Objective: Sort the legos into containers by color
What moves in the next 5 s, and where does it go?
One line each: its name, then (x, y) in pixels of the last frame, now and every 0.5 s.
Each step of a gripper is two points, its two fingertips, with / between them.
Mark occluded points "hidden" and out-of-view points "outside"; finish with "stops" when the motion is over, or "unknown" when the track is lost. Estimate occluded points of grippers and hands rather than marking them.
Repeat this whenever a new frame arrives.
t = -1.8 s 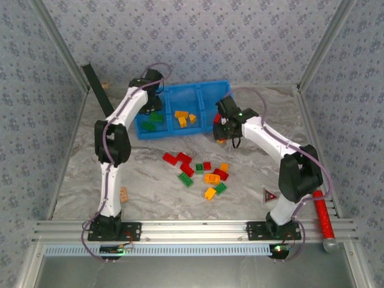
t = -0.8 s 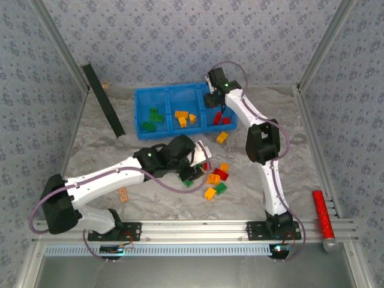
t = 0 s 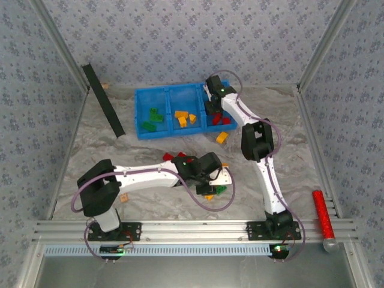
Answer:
rounded orange brick: hidden hidden hidden hidden hidden hidden (207, 148) hidden hidden hidden (181, 122)
green brick: (148, 127) (148, 127) (151, 136) (151, 138) stops
green brick: (157, 118) (157, 118) (157, 126) (157, 127) stops
small green square brick: (154, 112) (154, 112) (153, 119) (152, 121) (152, 122) (152, 122) (152, 122) hidden hidden hidden hidden
long orange brick: (181, 114) (181, 114) (182, 119) stops
robot's left gripper: (213, 178)/(214, 189) (214, 178)/(215, 190) (216, 175)/(216, 187) (215, 172)/(216, 184) (214, 177)/(214, 184) (211, 178)/(212, 184) (206, 143)/(208, 149) (190, 103)/(195, 107) (185, 110)/(190, 112) (183, 114)/(188, 117) (182, 117)/(189, 121)
robot's right gripper: (211, 110)/(221, 106) (210, 113)/(221, 109) (208, 111)/(221, 107) (207, 103)/(220, 99) (207, 100)/(221, 96) (227, 115)/(242, 114) (224, 155)/(238, 153) (215, 170)/(228, 165) (213, 177)/(226, 171) (215, 177)/(225, 173) (219, 177)/(226, 174)

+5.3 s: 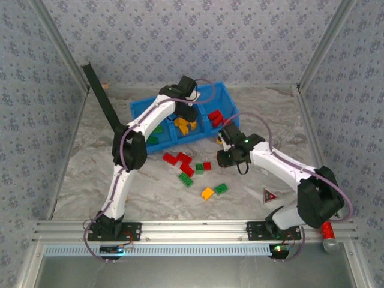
rounded orange brick: (182, 121) (179, 114) stops
long green brick: (185, 179) (185, 179) (185, 179) (185, 179) (185, 179) (185, 180) (184, 181) (181, 182) (170, 159) hidden hidden
robot's left gripper: (182, 113)/(192, 118) (178, 95)/(189, 100) (167, 144)/(180, 145) (174, 167)/(187, 165) (175, 176)/(188, 171) (177, 181)/(190, 176) (178, 184)/(188, 180) (179, 184)/(185, 182) (169, 157)/(175, 156) (152, 132)/(158, 130) (151, 126)/(156, 124)
robot's right gripper: (222, 161)/(228, 160) (223, 119)/(230, 119) (213, 101)/(219, 99) (209, 104)/(216, 102) (209, 107)/(218, 104) (212, 110)/(222, 107) (217, 113)/(229, 110) (215, 145)/(228, 142) (202, 184)/(216, 175) (201, 199)/(216, 187) (202, 201)/(216, 189)

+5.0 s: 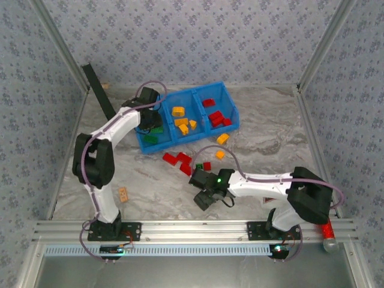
robot's left gripper: (151, 126)/(156, 124) (152, 131)/(159, 129) (151, 130)/(160, 127) (144, 116)/(155, 112) (141, 150)/(154, 146) (152, 177)/(165, 172) (170, 172)/(184, 170) (185, 170)/(198, 171) (190, 168)/(203, 169) (193, 169)/(206, 170) (196, 169)/(205, 170)
robot's right gripper: (202, 201)/(216, 189) (201, 199)/(211, 188) (205, 197)/(211, 191) (206, 166)/(213, 162) (196, 121)/(203, 117) (179, 112)/(186, 108) (180, 122)/(186, 118) (180, 123)/(189, 118) (179, 119)/(188, 113) (180, 113)/(189, 107) (192, 109)/(202, 103)

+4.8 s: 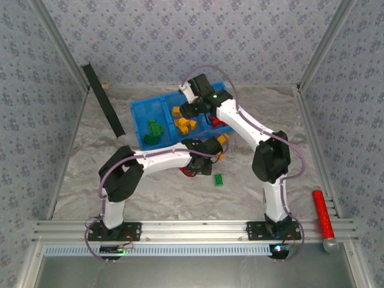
long red brick: (187, 170) (187, 170) (187, 170) (187, 170) (187, 170) (187, 170) (195, 171) (199, 170) stops
robot's left gripper: (194, 169)/(206, 170) (197, 169)/(204, 169) (194, 160)/(200, 160) (164, 132)/(170, 131) (149, 128)/(154, 127) (147, 128)/(157, 125) (147, 118)/(159, 115) (166, 119)/(179, 120) (196, 142)/(207, 148) (206, 150)/(217, 156) (214, 152)/(224, 158)
robot's right gripper: (185, 111)/(194, 105) (208, 110)/(219, 105) (227, 149)/(240, 145) (201, 171)/(212, 163) (185, 174)/(196, 165) (184, 177)/(194, 168) (194, 171)/(199, 167) (218, 108)/(224, 107) (216, 97)/(221, 97) (211, 108)/(219, 107) (209, 109)/(221, 105)

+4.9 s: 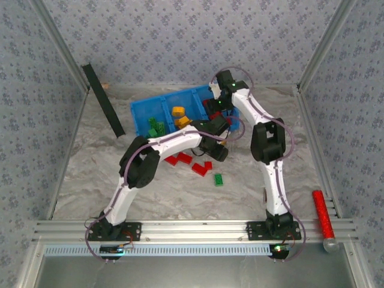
small orange square brick: hidden (220, 155) hidden (215, 154) hidden hidden hidden hidden hidden (192, 131) (191, 130)
robot's left gripper: (211, 152)/(222, 157) (217, 149)/(227, 155) (216, 151)/(224, 157) (216, 152)/(221, 155) (205, 131)/(210, 133) (189, 113)/(195, 115) (182, 114)/(188, 115) (184, 118)/(190, 118) (184, 118)/(192, 119) (184, 119)/(194, 121) (179, 109)/(192, 109)
robot's right gripper: (209, 112)/(221, 108) (210, 102)/(224, 98) (221, 105)/(237, 101) (240, 121)/(259, 122) (222, 158)/(239, 157) (205, 163)/(221, 161) (199, 164)/(212, 162) (200, 163)/(210, 162) (203, 163)/(213, 162) (209, 163)/(214, 163) (229, 134)/(234, 134)

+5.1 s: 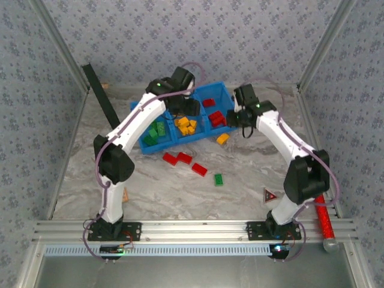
long red brick: (199, 170) (199, 170) (199, 170) (199, 170) (199, 170) (199, 170) hidden hidden hidden hidden (213, 101)
medium green brick: (218, 179) (218, 179) (218, 179) (218, 179) hidden hidden hidden (154, 129) (160, 133) (166, 137) (166, 137)
robot's left gripper: (183, 112)/(195, 112) (207, 167)/(220, 168) (215, 181)/(228, 183) (213, 183)/(225, 184) (211, 182)/(217, 183) (184, 145)/(191, 145) (150, 123)/(156, 121) (153, 129)/(159, 127) (150, 130)/(161, 127) (160, 119)/(171, 118) (199, 146)/(209, 152)
robot's right gripper: (230, 122)/(235, 122) (216, 102)/(221, 101) (213, 110)/(221, 108) (212, 101)/(222, 98) (233, 108)/(247, 105) (218, 143)/(231, 140) (193, 173)/(207, 162) (196, 175)/(207, 166) (202, 171)/(207, 167) (217, 126)/(223, 124) (213, 102)/(219, 100)

